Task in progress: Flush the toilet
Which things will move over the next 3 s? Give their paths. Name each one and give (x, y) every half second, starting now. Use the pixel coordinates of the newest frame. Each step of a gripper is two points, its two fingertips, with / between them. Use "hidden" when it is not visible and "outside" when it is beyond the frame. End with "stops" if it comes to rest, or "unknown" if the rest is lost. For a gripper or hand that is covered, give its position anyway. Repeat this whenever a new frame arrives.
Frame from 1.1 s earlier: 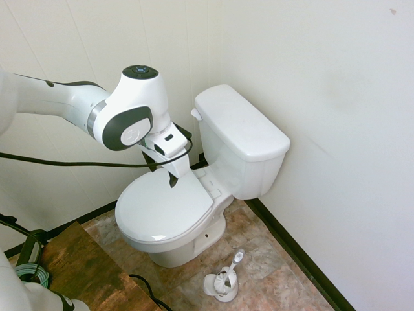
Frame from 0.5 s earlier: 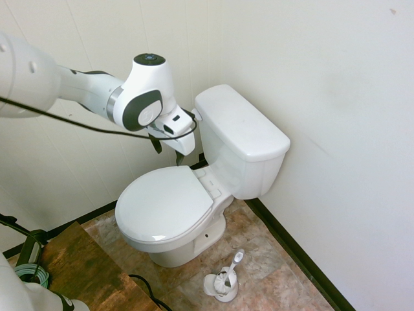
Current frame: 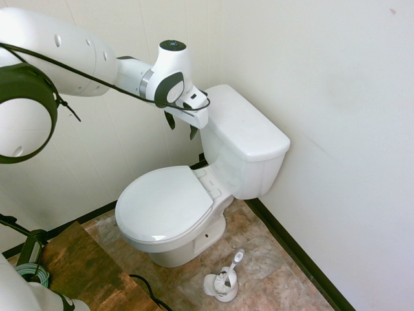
robot gripper: (173, 129)/(191, 140) (172, 121)/(190, 131) (175, 112)/(191, 120) (188, 110)/(196, 114) (192, 110)/(194, 112) (192, 112)/(194, 113) (193, 115)/(195, 117)

